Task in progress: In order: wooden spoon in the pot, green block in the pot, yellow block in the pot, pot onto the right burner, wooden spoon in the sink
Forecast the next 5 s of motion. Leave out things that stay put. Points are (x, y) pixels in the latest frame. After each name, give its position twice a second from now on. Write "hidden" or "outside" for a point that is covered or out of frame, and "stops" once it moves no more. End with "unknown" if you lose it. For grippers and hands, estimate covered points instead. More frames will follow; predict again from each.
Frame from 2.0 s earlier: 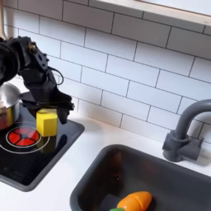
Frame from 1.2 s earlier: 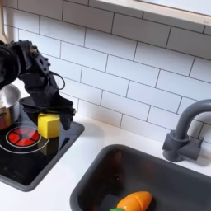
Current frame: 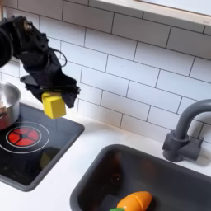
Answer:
yellow block: (54, 105) (48, 93) (24, 86) (5, 80) hidden hidden hidden hidden hidden hidden hidden
gripper: (59, 96) (49, 79) (23, 74) outside outside outside outside outside outside (3, 29) outside

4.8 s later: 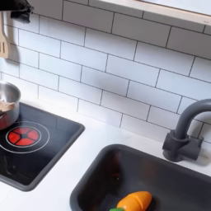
gripper: (8, 8) outside outside outside outside outside outside (21, 37) (19, 52) (16, 60) (17, 71)

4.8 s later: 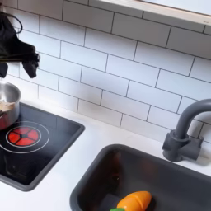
yellow block: hidden hidden hidden hidden hidden (0, 116) hidden hidden hidden (16, 118) (21, 122)
steel pot: (5, 106) (5, 106) (5, 106) (5, 106) (6, 109) (7, 114) (6, 114) (6, 113) (13, 113) (22, 113) (29, 117)
wooden spoon: (5, 106) (5, 106) (5, 106) (5, 106) (7, 108) (11, 110) (8, 110) (7, 109) (19, 110) (35, 112) (43, 118)
green block: hidden hidden hidden hidden hidden hidden hidden hidden hidden (18, 109) (23, 112)
gripper: (17, 66) (16, 73) (17, 78) (16, 83) (17, 96) (15, 108) (15, 110) (15, 110) (24, 110) (47, 113) (56, 120)

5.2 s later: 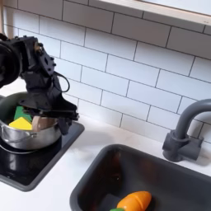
yellow block: (20, 126) (17, 130) (14, 129) (13, 129) (13, 129) (13, 129) (13, 129) (13, 129) (13, 129) (13, 129) hidden
steel pot: (29, 121) (27, 125) stops
wooden spoon: (43, 122) (39, 127) (33, 128) (30, 129) stops
green block: (23, 115) (21, 119) (24, 120) stops
gripper: (55, 124) (53, 128) (47, 113) (46, 91) (31, 101) (10, 119) outside outside outside outside outside

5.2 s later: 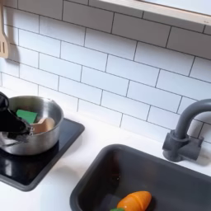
wooden spoon: (31, 128) (32, 126) (34, 115) (36, 105) (40, 90) (45, 57) (29, 8) (57, 60) (87, 113) (104, 152) (103, 193)
gripper: (6, 129) (12, 129) (13, 127) (12, 110) (20, 95) (23, 68) (4, 22) (34, 66) (68, 112) (85, 144) (87, 162)

